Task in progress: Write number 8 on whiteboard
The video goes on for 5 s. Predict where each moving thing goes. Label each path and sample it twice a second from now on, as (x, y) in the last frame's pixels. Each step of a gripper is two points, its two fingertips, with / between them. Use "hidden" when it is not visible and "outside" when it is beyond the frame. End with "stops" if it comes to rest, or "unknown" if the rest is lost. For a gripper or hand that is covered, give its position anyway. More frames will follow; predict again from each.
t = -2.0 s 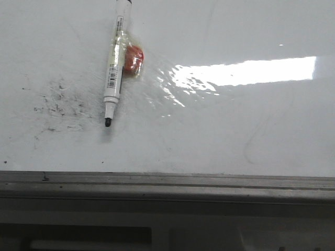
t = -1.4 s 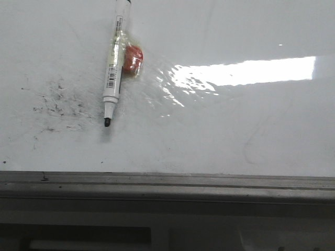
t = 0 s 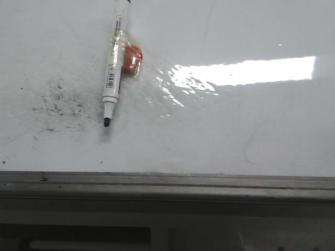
white marker with taped red magnet: (118, 59) (118, 59) (118, 59) (118, 59) (119, 59) (118, 57) (115, 52) (112, 47) (173, 33) (249, 16) (306, 3)
left gripper: outside outside outside outside (121, 98)/(105, 105) (116, 95)/(105, 97) (109, 91)/(106, 85) (102, 86)/(107, 73) outside outside outside

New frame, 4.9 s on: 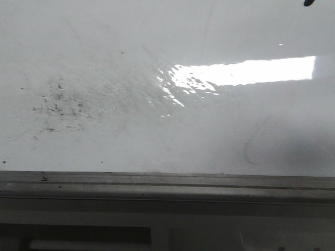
white marker with taped red magnet: (309, 2) (291, 7) (297, 8) (272, 9) hidden hidden (299, 7) (309, 13) (302, 17) (316, 42) (331, 92)

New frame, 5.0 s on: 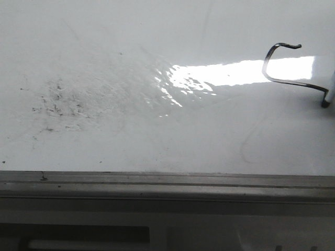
white marker with taped red magnet: (331, 92) (312, 48) (320, 32) (328, 15) (325, 5) (279, 22) (242, 38) (225, 51) (215, 58) (177, 60) (124, 59)
left gripper: outside outside outside outside outside outside (233, 74)/(189, 77) (254, 105)/(218, 99) (244, 104)/(227, 93) (202, 98)/(188, 91) (141, 103)/(128, 96)
right gripper: outside (301, 38)/(313, 41) outside outside outside outside outside (210, 19)/(224, 25) (199, 30)/(216, 35) (207, 50)/(230, 55) outside

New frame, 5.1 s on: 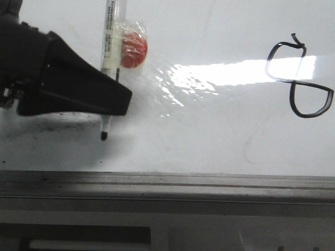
white marker with taped red magnet: (114, 59) (111, 36) (155, 44) (157, 49) (158, 54) (159, 56) stops
left gripper: (129, 104)/(116, 97) (124, 77)/(109, 73) (171, 77)/(153, 79) (114, 64)/(95, 67) (56, 50)/(37, 55) (22, 42)/(3, 48) outside outside outside outside outside

